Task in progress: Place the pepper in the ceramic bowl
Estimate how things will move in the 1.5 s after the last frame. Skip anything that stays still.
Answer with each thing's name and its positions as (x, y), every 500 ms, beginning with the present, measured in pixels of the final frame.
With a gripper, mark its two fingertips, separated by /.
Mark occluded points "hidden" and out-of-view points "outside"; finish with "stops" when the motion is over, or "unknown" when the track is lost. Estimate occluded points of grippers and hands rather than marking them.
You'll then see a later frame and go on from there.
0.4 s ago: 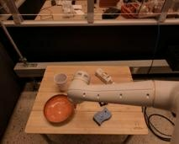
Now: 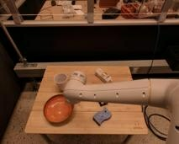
small red pepper: (72, 105) (68, 105) (67, 105) (66, 105)
robot's right gripper: (75, 103)/(73, 104) (71, 103)/(68, 103) (69, 103)/(66, 103) (71, 102)/(61, 104)

